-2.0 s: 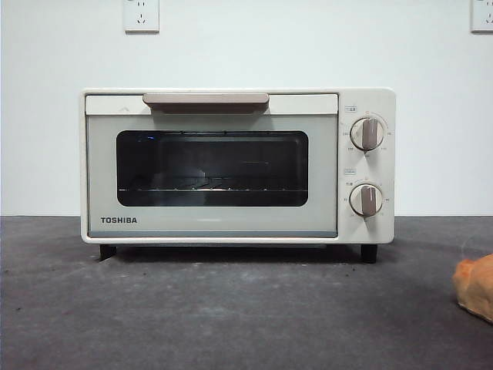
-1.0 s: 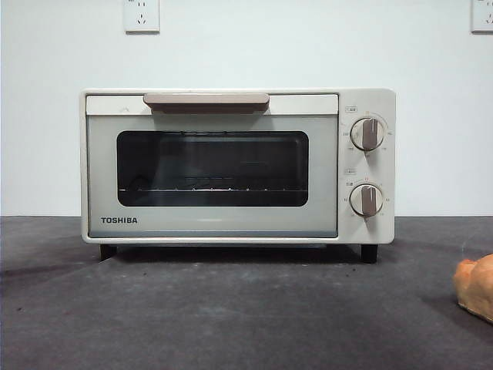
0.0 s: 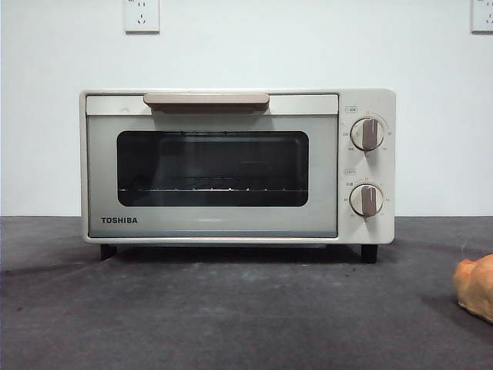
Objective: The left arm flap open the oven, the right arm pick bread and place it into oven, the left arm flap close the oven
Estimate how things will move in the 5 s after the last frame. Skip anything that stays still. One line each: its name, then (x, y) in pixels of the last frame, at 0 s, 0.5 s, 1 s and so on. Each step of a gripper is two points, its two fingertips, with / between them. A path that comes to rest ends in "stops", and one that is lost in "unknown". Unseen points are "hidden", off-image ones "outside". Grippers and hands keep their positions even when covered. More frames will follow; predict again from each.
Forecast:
golden bread roll: (478, 288) (478, 288) (478, 288) (478, 288) (478, 288) (478, 288) (482, 264) (481, 174) (484, 92) hidden hidden
left gripper: outside outside outside outside (41, 5)/(45, 1) (40, 6)/(44, 2) (30, 14)/(35, 10) (35, 38)/(39, 34) (71, 35)/(76, 31) (155, 49)/(162, 44) (199, 80)/(205, 74)
right gripper: outside outside outside (471, 113)/(491, 99) (481, 258)/(491, 236) (490, 314)/(491, 286) (491, 256)/(491, 256) (491, 170)/(489, 166) outside outside outside

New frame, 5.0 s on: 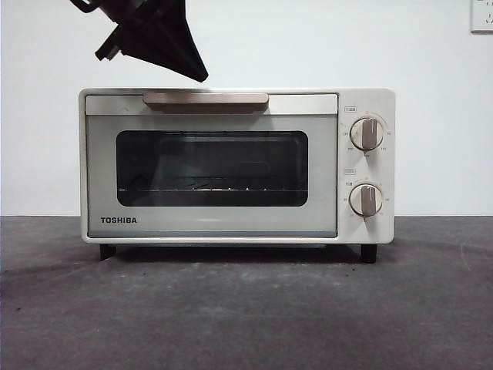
golden bread roll: hidden hidden hidden hidden hidden hidden hidden (276, 103) (253, 130) (256, 156) (273, 166)
oven door with glass window: (212, 165) (212, 165) (209, 165) (204, 176) (199, 214) (196, 258) (196, 264) stops
left gripper: (201, 81)/(207, 76) (202, 96)/(209, 92) (198, 102)/(205, 99) (172, 142)/(180, 137) (143, 234)/(152, 227) (134, 237)/(145, 230) (85, 138)/(98, 130) outside outside outside outside
right gripper: outside outside outside outside outside outside outside (251, 92)/(297, 114) (234, 118)/(272, 141) (243, 144)/(274, 165) (252, 148)/(292, 175)

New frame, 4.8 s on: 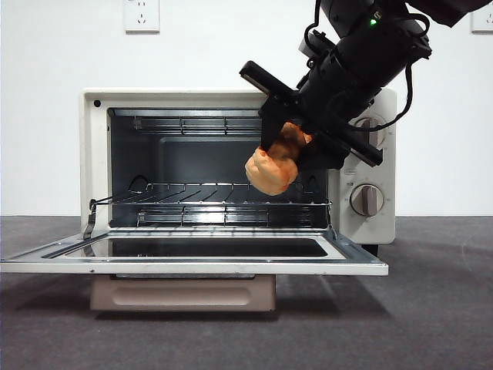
golden bread roll: (277, 160) (268, 174) (268, 177) (268, 177) (268, 177) (268, 177) (269, 175) (269, 169) stops
oven door with glass window: (196, 264) (196, 264) (196, 264) (196, 264) (196, 264) (196, 263) (196, 255) (200, 212) (209, 170) (213, 165) (213, 165)
left gripper: outside outside outside outside (6, 193)/(14, 186) outside (7, 296)/(13, 290) (40, 246)/(45, 241) (85, 173)/(88, 168) (107, 121)/(110, 117) outside
right gripper: (263, 150)/(293, 169) (234, 145)/(290, 184) (213, 75)/(282, 122) outside outside outside outside outside outside outside outside

